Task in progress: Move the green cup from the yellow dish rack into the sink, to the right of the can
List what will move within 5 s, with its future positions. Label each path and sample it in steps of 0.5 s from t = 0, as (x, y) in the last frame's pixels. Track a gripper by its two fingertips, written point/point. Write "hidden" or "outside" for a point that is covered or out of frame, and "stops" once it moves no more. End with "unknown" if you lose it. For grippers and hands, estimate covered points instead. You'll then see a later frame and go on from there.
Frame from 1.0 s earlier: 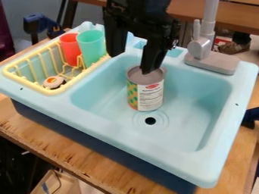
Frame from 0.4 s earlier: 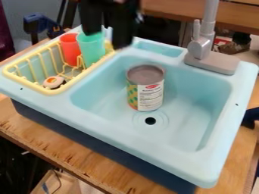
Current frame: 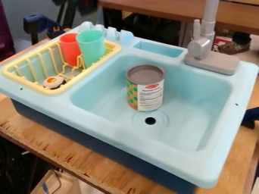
green cup: (92, 47) (92, 47) (92, 46) (92, 42) (93, 37) (111, 36) (142, 36) (182, 76) (200, 109) (196, 109) (189, 112)
toy sushi roll: (54, 83) (54, 83) (54, 84) (53, 84) (51, 85) (49, 85) (47, 85) stops
black robot gripper: outside outside (89, 32)/(109, 40) (91, 33)/(106, 39) (93, 34)/(102, 39) (114, 34)/(121, 39) (148, 34)/(153, 39) (185, 77)/(190, 83) (200, 108)/(205, 115) (198, 110)/(203, 118) (158, 58)/(180, 75)

